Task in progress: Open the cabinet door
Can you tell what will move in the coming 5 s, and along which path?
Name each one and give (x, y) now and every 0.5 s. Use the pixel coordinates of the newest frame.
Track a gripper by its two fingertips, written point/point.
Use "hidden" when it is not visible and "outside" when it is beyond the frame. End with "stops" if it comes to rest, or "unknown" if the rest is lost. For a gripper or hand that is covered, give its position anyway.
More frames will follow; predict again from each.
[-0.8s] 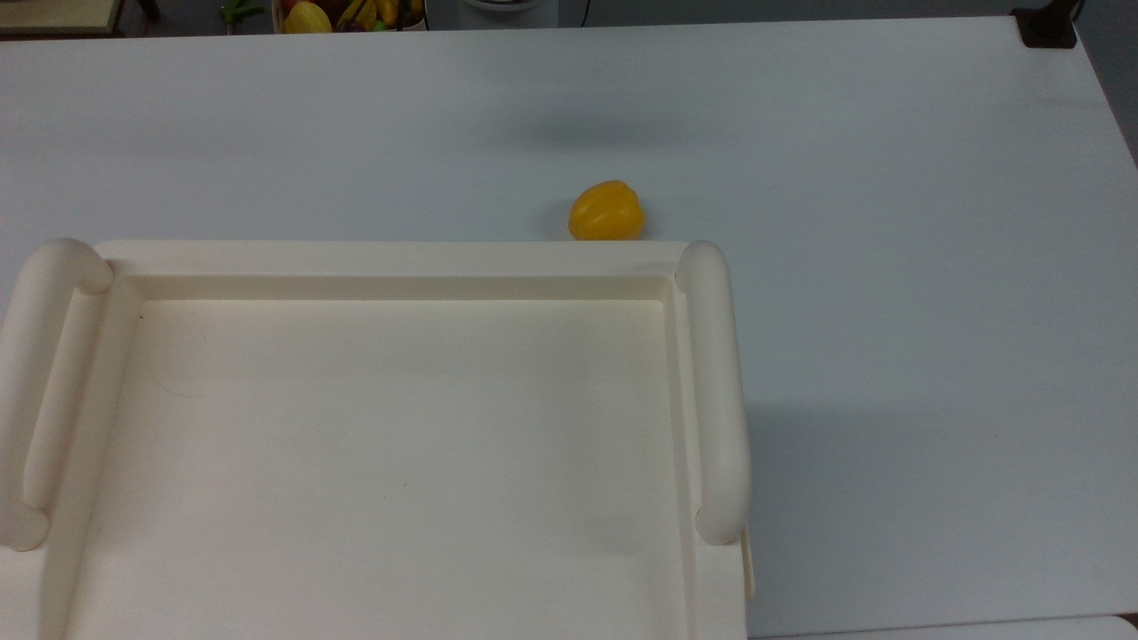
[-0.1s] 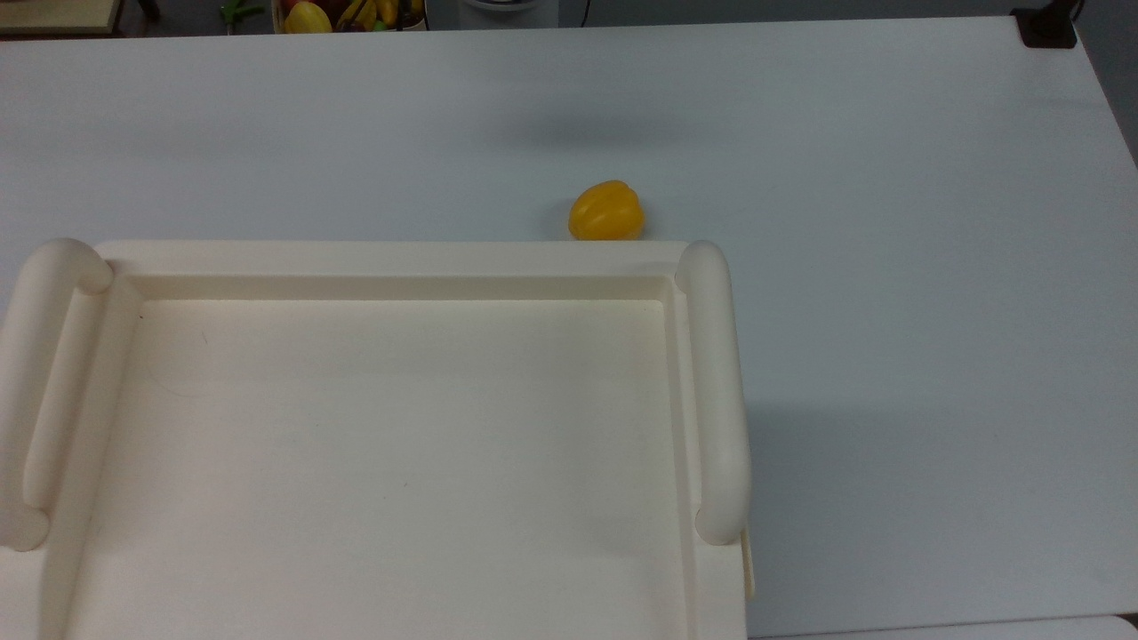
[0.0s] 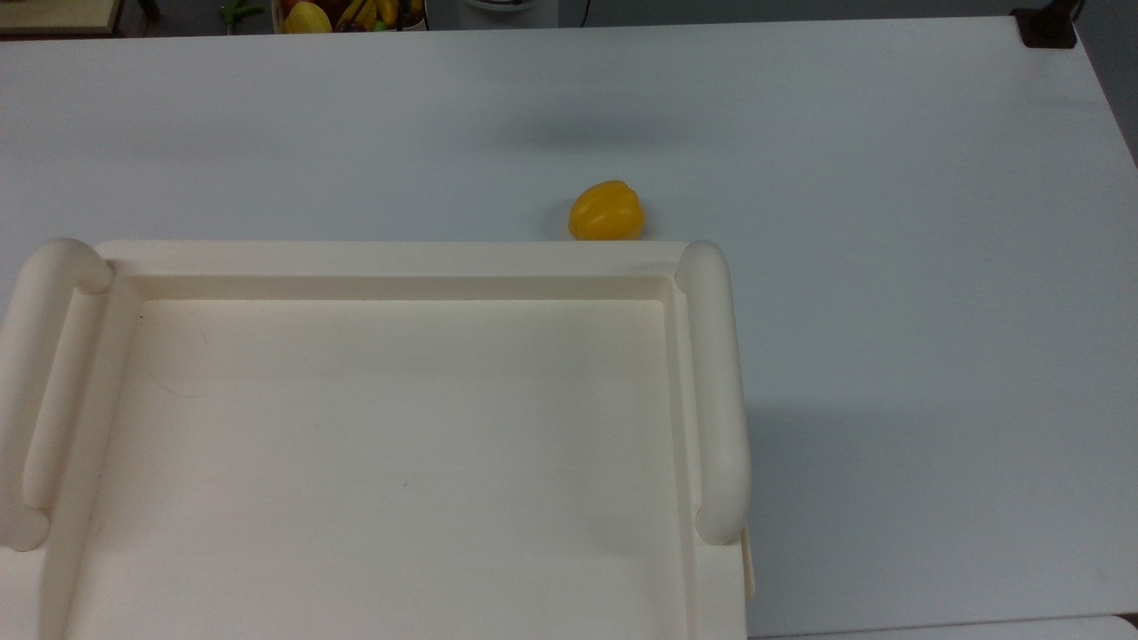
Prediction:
cream cabinet door: hidden hidden hidden hidden hidden hidden hidden hidden (421, 290) (397, 262) (350, 219)
cream plastic cabinet: (373, 452) (373, 452) (373, 452) (373, 452) (373, 452) (373, 452) (373, 452) (373, 452) (370, 449) (358, 447) (350, 446)
gripper: (417, 9)/outside (447, 107)/(556, 95) (530, 203)/(616, 190) (561, 262)/(642, 249) (559, 292)/(641, 278) (554, 317)/(634, 305) (575, 322)/(615, 316) (589, 320)/(607, 317) (583, 288)/(601, 285) (540, 210)/(557, 208) (454, 133)/(471, 133)

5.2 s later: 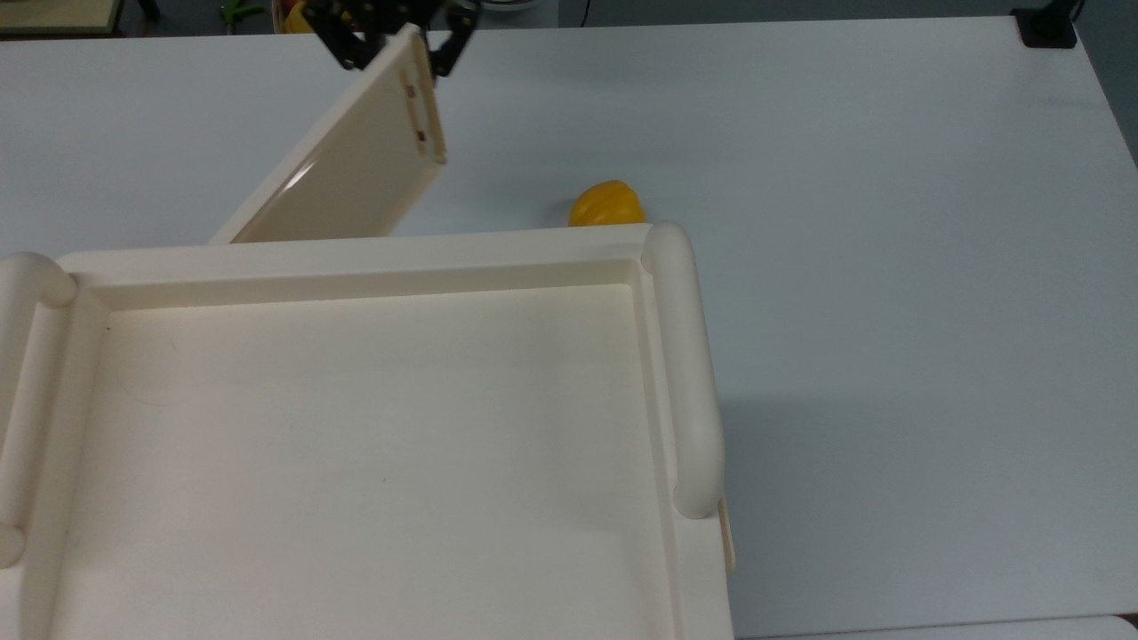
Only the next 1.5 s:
cream cabinet door: (325, 199) (275, 181) (235, 176) (215, 176)
gripper: (391, 106)/(421, 108) outside outside (409, 17)/(509, 10)

